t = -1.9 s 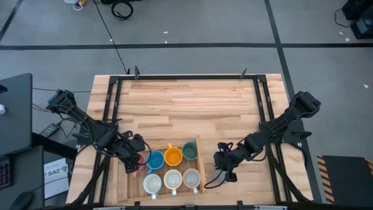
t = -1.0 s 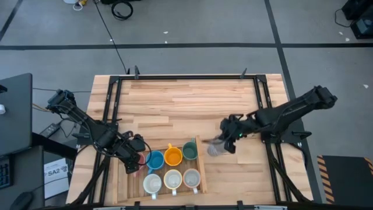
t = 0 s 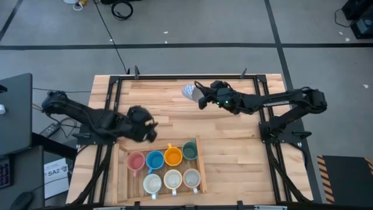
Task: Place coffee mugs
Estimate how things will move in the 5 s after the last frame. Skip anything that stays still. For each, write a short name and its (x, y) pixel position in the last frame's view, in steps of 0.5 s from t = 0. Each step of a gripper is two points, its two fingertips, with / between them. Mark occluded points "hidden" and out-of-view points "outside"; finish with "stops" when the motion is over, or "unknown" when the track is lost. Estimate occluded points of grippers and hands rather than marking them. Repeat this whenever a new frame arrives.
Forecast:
white patterned mug: (192, 93) (193, 99) (193, 104) (194, 110) (187, 113) stops
robot's left gripper: (153, 120)/(157, 125) (172, 89)/(177, 93) (179, 93)/(184, 97) (179, 94)/(184, 98) (178, 94)/(183, 98) (178, 94)/(183, 99) (178, 95)/(183, 99) (175, 97)/(180, 101) (173, 98)/(178, 102) (173, 99)/(178, 103) (177, 106)/(182, 109)
robot's right gripper: (201, 88)/(201, 87) (195, 85)/(196, 84) (198, 95)/(199, 95) (200, 106)/(200, 106) (193, 109)/(193, 109) (192, 109)/(193, 109) (192, 109)/(192, 109) (190, 110)/(192, 108) (189, 110)/(192, 108) (189, 108)/(191, 106) (192, 99)/(194, 96)

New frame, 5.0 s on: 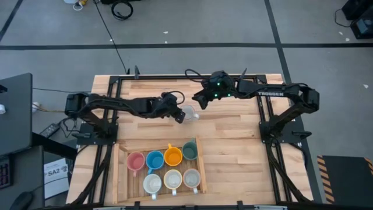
white patterned mug: (187, 114) (185, 115) (183, 116) (182, 116) (177, 120) (162, 150) (145, 174) (135, 187) stops
robot's left gripper: (177, 106)/(182, 109) (177, 112)/(182, 114) (177, 111)/(181, 113) (178, 112)/(179, 112) (175, 111)/(176, 112) (165, 135)/(165, 136) (141, 164)/(141, 165) (132, 178)/(133, 179) (133, 179)/(133, 181) (131, 177)/(131, 179) (134, 177)/(135, 179)

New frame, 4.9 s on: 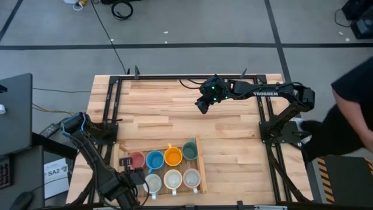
robot's left gripper: (134, 177)/(134, 179) (137, 178)/(137, 179) (137, 177)/(137, 180) (137, 176)/(137, 180) (135, 175)/(135, 183) (135, 175)/(136, 183) (147, 172)/(147, 181) (167, 154)/(165, 162) (179, 133)/(177, 142) (173, 109)/(171, 119) (153, 91)/(151, 101)

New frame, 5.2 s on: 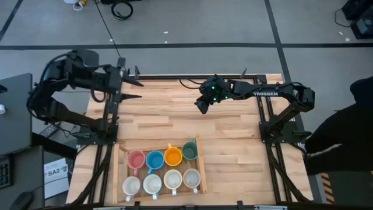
robot's left gripper: (145, 86)/(143, 96) (134, 85)/(134, 95) (134, 102)/(134, 110) (137, 112)/(136, 120) (143, 114)/(142, 121) (145, 118)/(144, 125) stops
robot's right gripper: (195, 104)/(196, 101) (195, 104)/(196, 101) (193, 102)/(195, 100) (193, 103)/(195, 100) (193, 105)/(194, 102) (193, 105)/(194, 102) (187, 118)/(188, 114) (193, 127)/(193, 123) (215, 117)/(214, 112) (222, 118)/(222, 113) (229, 117)/(229, 112)

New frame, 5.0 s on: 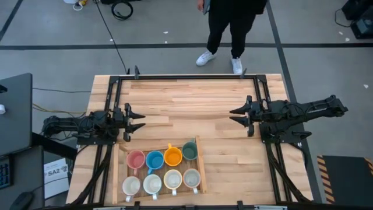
robot's right gripper: (229, 117)/(229, 112) (235, 116)/(235, 112) (237, 116)/(237, 112) (234, 117)/(235, 113) stops

